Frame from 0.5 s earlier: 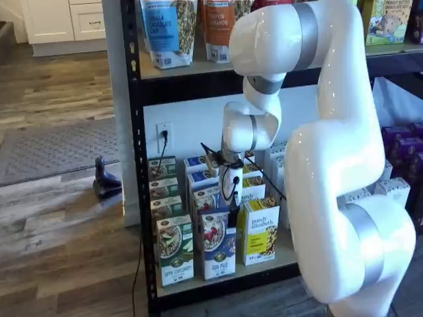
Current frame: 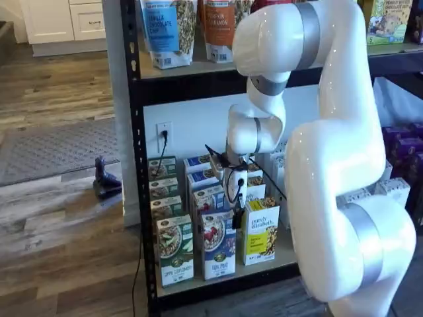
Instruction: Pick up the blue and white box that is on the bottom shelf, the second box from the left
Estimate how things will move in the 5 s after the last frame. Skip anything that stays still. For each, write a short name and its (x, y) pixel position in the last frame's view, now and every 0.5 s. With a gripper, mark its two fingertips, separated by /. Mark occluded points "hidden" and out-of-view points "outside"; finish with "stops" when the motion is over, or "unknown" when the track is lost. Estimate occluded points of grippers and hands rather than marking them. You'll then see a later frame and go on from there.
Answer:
robot gripper: (237, 228)/(232, 216) (233, 228)/(229, 215) (229, 227)/(225, 214) (225, 227)/(222, 214) (224, 228)/(220, 216) (223, 232)/(219, 219) (223, 238)/(219, 225) (224, 241)/(220, 228) (224, 241)/(221, 230) (225, 242)/(221, 232) (224, 242)/(221, 234)

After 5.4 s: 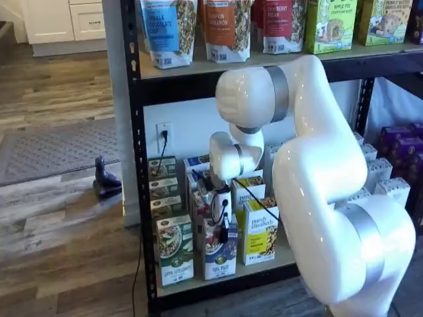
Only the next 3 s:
blue and white Flax Plus box: (219, 246) (220, 250) (221, 252) (223, 252) (226, 250) (232, 247) (237, 243)
robot gripper: (223, 242)/(221, 234) (224, 242)/(221, 234) (224, 242)/(221, 234) (225, 242)/(222, 234) (229, 239)/(225, 231) (234, 235)/(231, 227) (240, 230)/(236, 223)

